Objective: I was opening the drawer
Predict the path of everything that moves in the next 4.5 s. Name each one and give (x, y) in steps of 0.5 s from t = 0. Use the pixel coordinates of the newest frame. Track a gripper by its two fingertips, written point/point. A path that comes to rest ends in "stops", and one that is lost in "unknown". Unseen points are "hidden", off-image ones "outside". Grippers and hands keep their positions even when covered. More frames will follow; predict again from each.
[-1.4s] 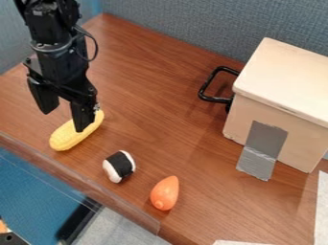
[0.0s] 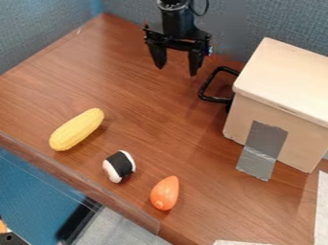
wooden drawer with red front and black handle: (271, 105) (271, 105) (271, 105) (268, 104) (255, 99) (242, 94) (228, 89) (214, 84) (208, 81) (202, 73)
pale yellow toy: hidden hidden hidden hidden hidden hidden hidden (225, 74) (218, 72) (211, 63)
blue cloth: hidden hidden hidden hidden hidden hidden hidden (225, 74) (219, 72) (213, 63)
black robot gripper: (160, 69)/(193, 76) (173, 80)/(204, 84) (179, 92)/(211, 96) (185, 95)/(206, 97) (182, 91)/(194, 93) (173, 87)/(181, 88) (159, 82)/(168, 83) (147, 77)/(155, 79) (141, 72)/(149, 73) (133, 61)/(142, 62)

